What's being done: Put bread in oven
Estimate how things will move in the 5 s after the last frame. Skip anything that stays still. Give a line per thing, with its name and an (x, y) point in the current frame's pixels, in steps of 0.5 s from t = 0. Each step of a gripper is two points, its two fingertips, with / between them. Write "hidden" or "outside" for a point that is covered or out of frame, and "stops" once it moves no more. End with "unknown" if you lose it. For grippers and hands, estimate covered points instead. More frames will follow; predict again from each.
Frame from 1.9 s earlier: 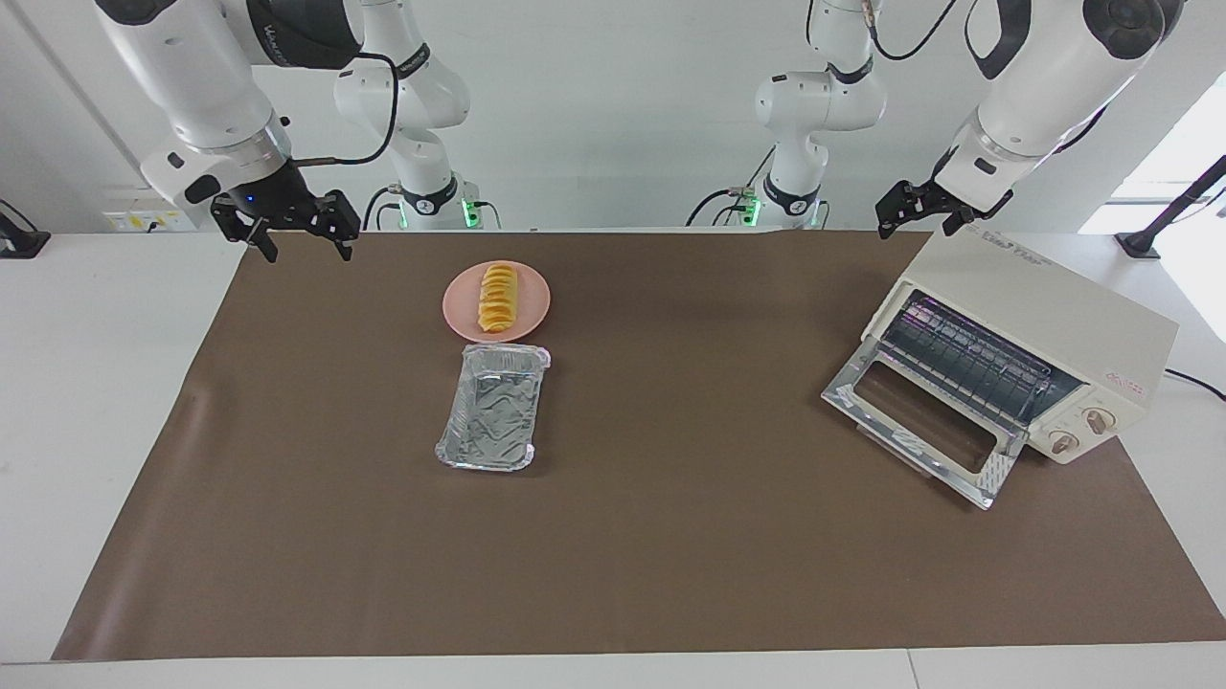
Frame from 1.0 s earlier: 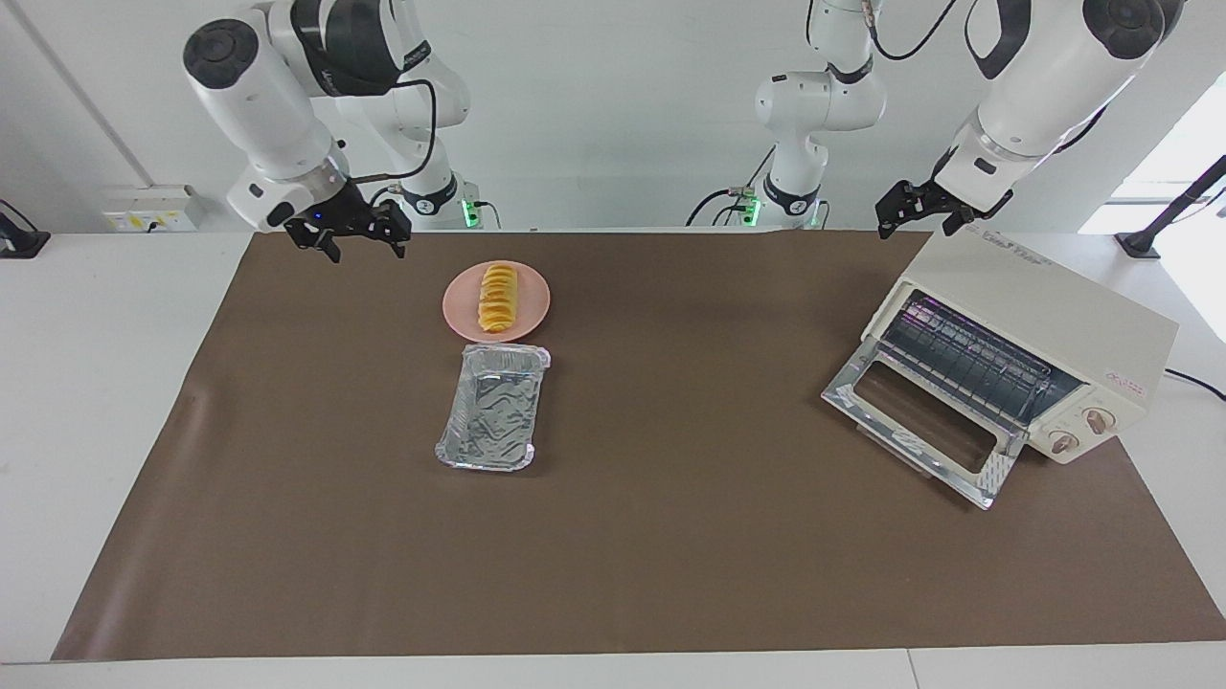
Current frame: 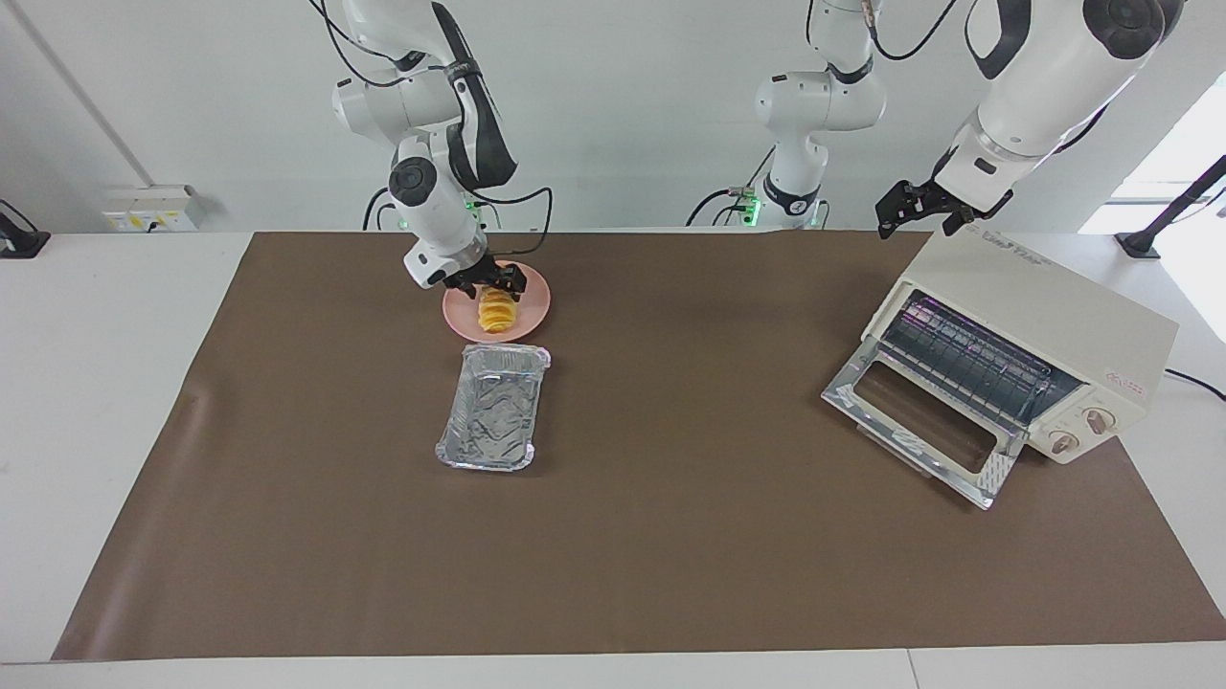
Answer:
yellow ridged bread: (498, 297) (496, 295) (479, 293) (472, 329) (488, 379) (496, 403) (495, 405) (494, 404) (480, 399) (507, 394) (602, 391)
aluminium foil tray: (494, 408) (494, 408) (494, 408) (494, 408) (494, 408) (493, 406) (492, 406) (492, 406) (480, 400) (511, 392) (607, 389)
robot's right gripper: (473, 295)/(516, 297) (490, 298)/(508, 300) (481, 283)/(489, 283) (471, 345)/(479, 345) (487, 392)/(494, 392) (490, 400)/(507, 401) (454, 386)/(505, 386) (428, 391)/(471, 395) (445, 389)/(451, 390) (480, 378)/(481, 378) (591, 357)/(592, 357)

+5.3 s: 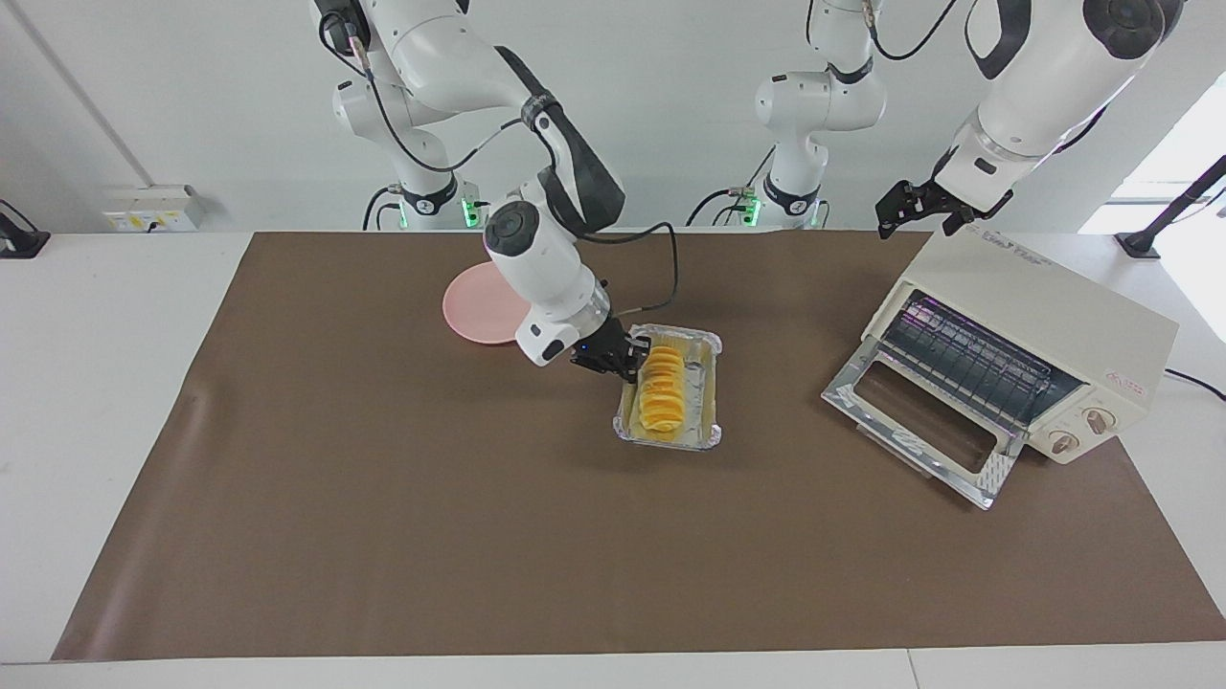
yellow ridged bread: (663, 389) (677, 406) (674, 403) (672, 404) (672, 404) (672, 404) (672, 404) (672, 404) (672, 404) (674, 403) (718, 398)
aluminium foil tray: (669, 387) (683, 404) (681, 401) (680, 402) (680, 402) (680, 402) (680, 402) (680, 402) (680, 402) (684, 401) (730, 396)
robot's left gripper: (888, 233)/(948, 229) (888, 233)/(948, 229) (888, 233)/(948, 229) (888, 233)/(948, 229) (861, 235)/(924, 235) (737, 274)/(801, 275) (637, 367)/(692, 369) (603, 377)/(655, 377) (611, 386)/(652, 385) (645, 398)/(646, 398) (659, 388)/(660, 388)
robot's right gripper: (633, 384)/(634, 384) (651, 394)/(652, 394) (641, 395)/(645, 394) (616, 374)/(661, 365) (475, 327)/(536, 317) (396, 290)/(461, 283) (333, 296)/(398, 297) (305, 271)/(372, 270) (284, 262)/(351, 259) (283, 250)/(352, 248) (279, 250)/(347, 247)

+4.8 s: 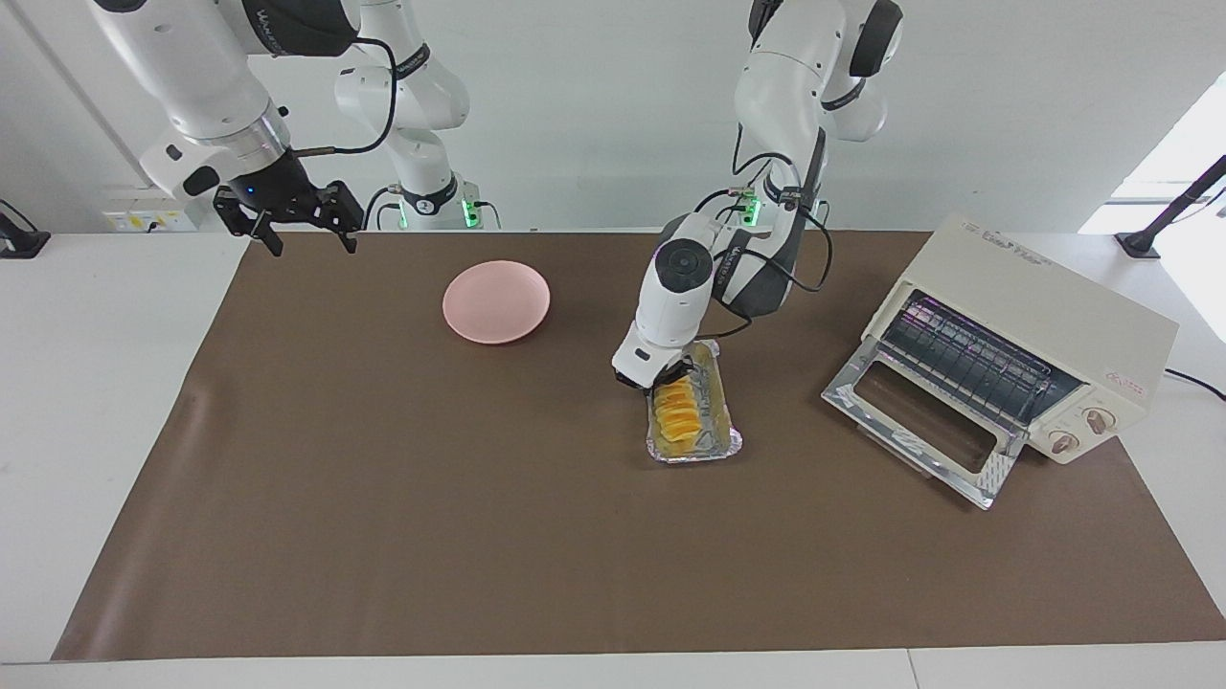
yellow ridged bread: (676, 402) (815, 388) (893, 385) (940, 389) (955, 381) (956, 367) (955, 357) stops
aluminium foil tray: (688, 400) (826, 386) (906, 379) (951, 387) (966, 380) (965, 366) (965, 357) stops
robot's left gripper: (648, 393)/(649, 393) (771, 385)/(772, 385) (858, 393)/(859, 392) (914, 408)/(914, 407) (935, 401)/(935, 400) (935, 382)/(936, 382) (939, 370)/(940, 369) (936, 367)/(936, 366) (933, 367)/(934, 366) (931, 364)/(931, 363) (917, 384)/(937, 355)

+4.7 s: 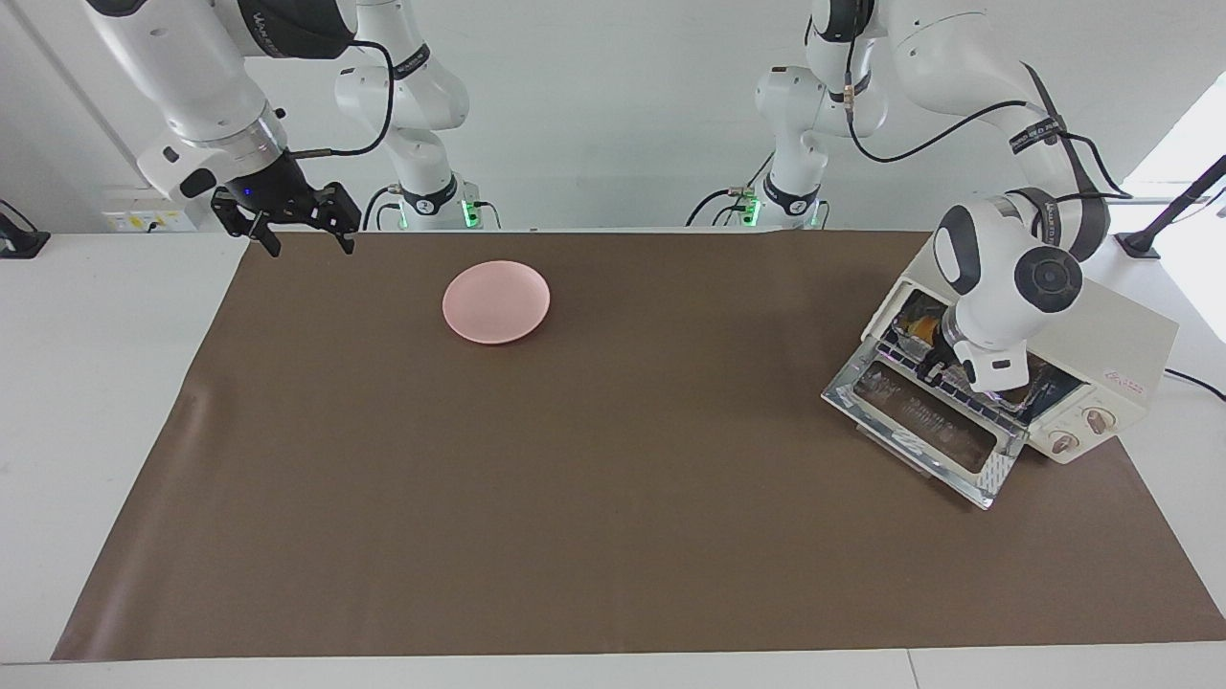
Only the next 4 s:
robot's left gripper: (926, 371)/(933, 360) (912, 392)/(941, 352) (899, 397)/(934, 360) (899, 376)/(947, 348) (905, 338)/(963, 316) (940, 245)/(1001, 235) (928, 242)/(991, 237) (917, 242)/(980, 239) (919, 244)/(982, 242)

